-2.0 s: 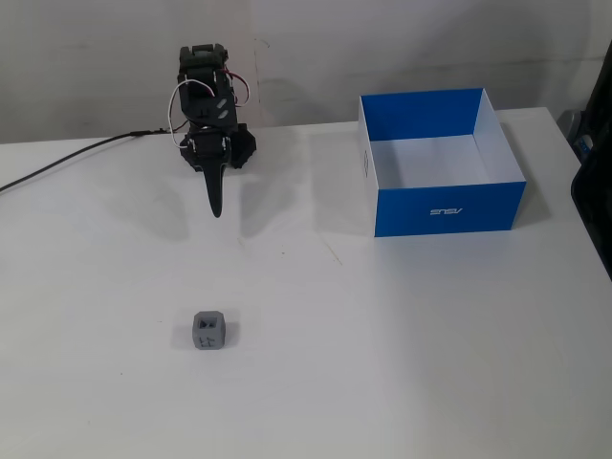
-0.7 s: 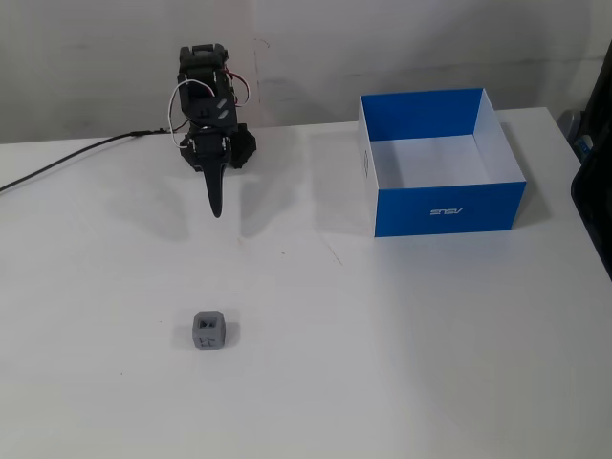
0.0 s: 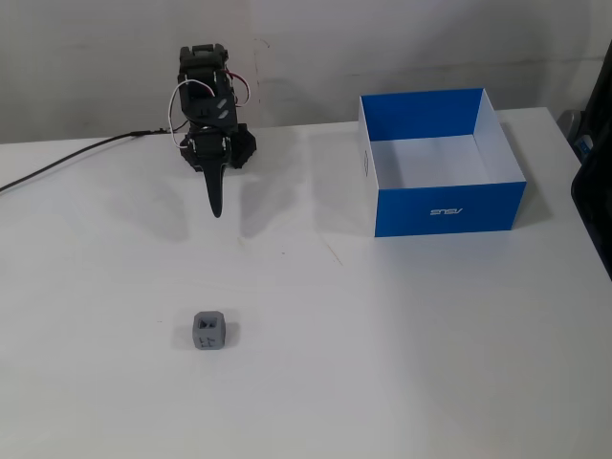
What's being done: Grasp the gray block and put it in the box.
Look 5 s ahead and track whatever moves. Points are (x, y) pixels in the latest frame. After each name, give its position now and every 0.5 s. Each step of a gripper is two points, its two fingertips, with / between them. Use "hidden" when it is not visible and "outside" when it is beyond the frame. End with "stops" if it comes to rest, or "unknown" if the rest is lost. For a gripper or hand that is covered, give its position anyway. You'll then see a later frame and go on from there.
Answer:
black gripper: (217, 216)/(217, 214) (217, 216)/(217, 214) (219, 216)/(219, 214) (219, 216)/(219, 214) (214, 215)/(214, 213) (208, 222)/(208, 219) (201, 229)/(202, 225) (206, 246)/(206, 238) (208, 262)/(208, 252) (199, 277)/(200, 266) (191, 294)/(192, 282)

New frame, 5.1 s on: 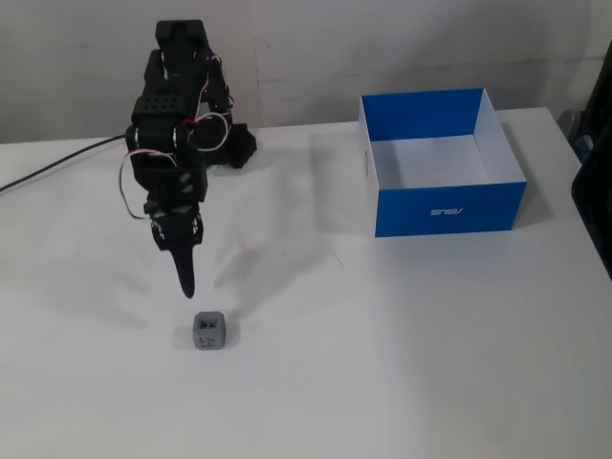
gray block: (209, 330) (209, 330) (209, 330) (209, 328) (208, 317) (204, 295) (211, 256) (248, 203) (301, 152) (338, 126) (365, 117)
black gripper: (189, 297)/(190, 285) (191, 310)/(192, 298) (206, 320)/(206, 308) (207, 324)/(206, 312) (205, 314)/(204, 305) (201, 291)/(200, 284) (208, 250)/(205, 244) (245, 195)/(238, 192) (298, 145)/(286, 146) (338, 115)/(322, 119) (369, 99)/(349, 105)

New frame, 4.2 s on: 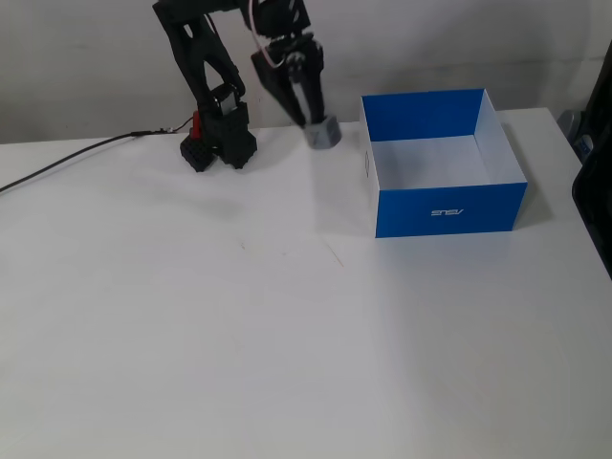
gray block: (322, 132) (349, 123) (376, 114) (400, 123) (409, 192) stops
black gripper: (319, 125)/(305, 128) (350, 109)/(333, 113) (382, 92)/(360, 99) (412, 79)/(383, 89) (423, 83)/(381, 97) (362, 113)/(350, 115) (300, 141)/(295, 141) (240, 168)/(238, 168) (211, 201)/(209, 200) (214, 219)/(213, 218) (213, 221)/(212, 219)

